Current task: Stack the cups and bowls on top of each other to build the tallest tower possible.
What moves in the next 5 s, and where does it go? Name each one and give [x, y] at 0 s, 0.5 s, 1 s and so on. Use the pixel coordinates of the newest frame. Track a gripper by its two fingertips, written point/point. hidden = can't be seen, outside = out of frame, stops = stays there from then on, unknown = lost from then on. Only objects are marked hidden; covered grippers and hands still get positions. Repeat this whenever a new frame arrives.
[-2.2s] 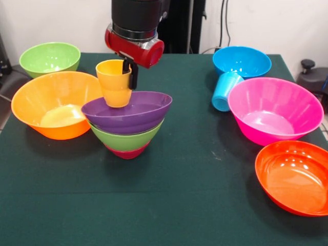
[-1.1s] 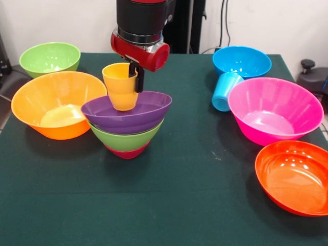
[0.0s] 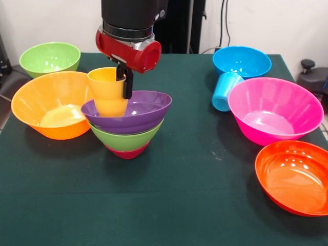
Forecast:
yellow cup: [108, 93] [113, 95] [131, 101] [142, 104] [142, 105] [140, 105] [129, 102] [109, 91] [102, 86] [109, 85] [117, 83]
gripper: [124, 97]/[124, 97] [125, 99]/[125, 99] [140, 104]/[140, 104] [158, 111]/[158, 111] [159, 112]/[159, 112] [157, 114]/[157, 114] [149, 112]/[149, 112] [132, 102]/[132, 102] [117, 92]/[117, 92] [121, 91]/[121, 91] [128, 89]/[128, 89]

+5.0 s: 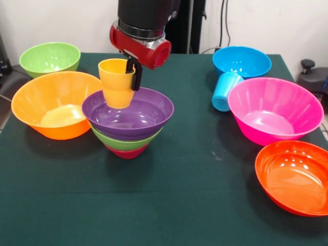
yellow cup: [117, 83] [125, 88] [130, 92] [131, 93] [132, 94] [132, 94] [129, 97] [136, 103] stops
gripper: [131, 89]/[131, 89] [138, 93]/[138, 93] [145, 98]/[145, 98] [146, 98]/[146, 98] [146, 98]/[146, 98] [146, 98]/[146, 98] [144, 101]/[144, 101] [150, 107]/[134, 98] [150, 103]/[134, 94] [149, 93]/[132, 84] [150, 84]/[132, 75]

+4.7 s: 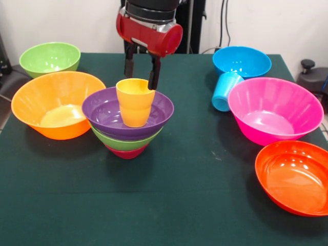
gripper: [148, 89]/[131, 80] [157, 80]/[139, 72] [184, 72]/[164, 65] [187, 62]/[167, 54] [193, 53]/[174, 45] [229, 50]/[210, 43] [259, 51]/[239, 45] [260, 57]/[241, 50] [252, 62]/[234, 54] [262, 66]/[245, 58] [270, 74]/[253, 66]

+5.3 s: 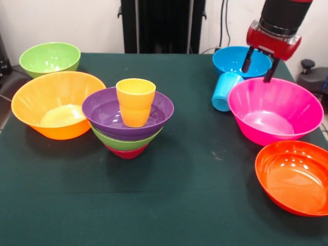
blue bowl: [241, 66] [241, 66] [241, 66] [241, 66] [241, 66] [241, 66] [241, 66] [241, 66] [242, 65] [245, 65] [249, 66]
gripper: [265, 81]/[248, 74] [255, 85]/[240, 77] [257, 86]/[243, 78] [263, 86]/[248, 78] [265, 73]/[250, 65] [267, 56]/[253, 49] [266, 60]/[252, 53] [265, 64]/[252, 58] [266, 66]/[253, 60] [267, 68]/[254, 62] [275, 64]/[262, 59]

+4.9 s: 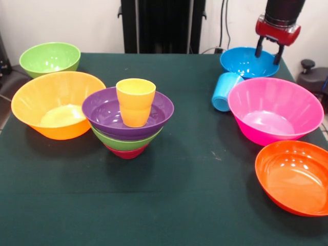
blue bowl: [249, 66] [249, 66] [249, 66] [249, 66] [249, 66] [250, 66] [256, 64] [259, 63] [260, 65] [257, 67] [257, 67]
gripper: [274, 65]/[260, 59] [279, 61]/[265, 56] [277, 58]/[263, 52] [276, 58]/[262, 53] [276, 61]/[261, 55] [277, 67]/[263, 62] [279, 73]/[264, 67] [281, 77]/[266, 71] [282, 76]/[267, 71] [282, 64]/[267, 59] [284, 62]/[270, 56]

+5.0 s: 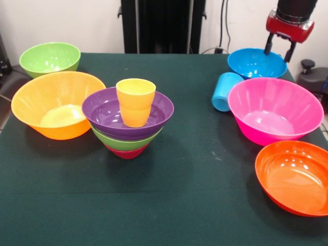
blue bowl: [257, 67] [257, 67] [257, 67] [257, 67] [255, 67] [251, 66] [247, 67] [234, 54] [204, 16] [178, 2] [128, 2]
blue cup: [227, 92] [227, 92] [227, 92] [227, 92] [227, 92] [227, 92] [224, 95] [221, 98] stops
gripper: [284, 62]/[270, 56] [289, 64]/[274, 59] [292, 69]/[276, 64] [290, 79]/[275, 73] [280, 81]/[266, 75] [278, 83]/[264, 76] [267, 81]/[267, 81] [262, 64]/[262, 64] [229, 20]/[229, 20] outside outside

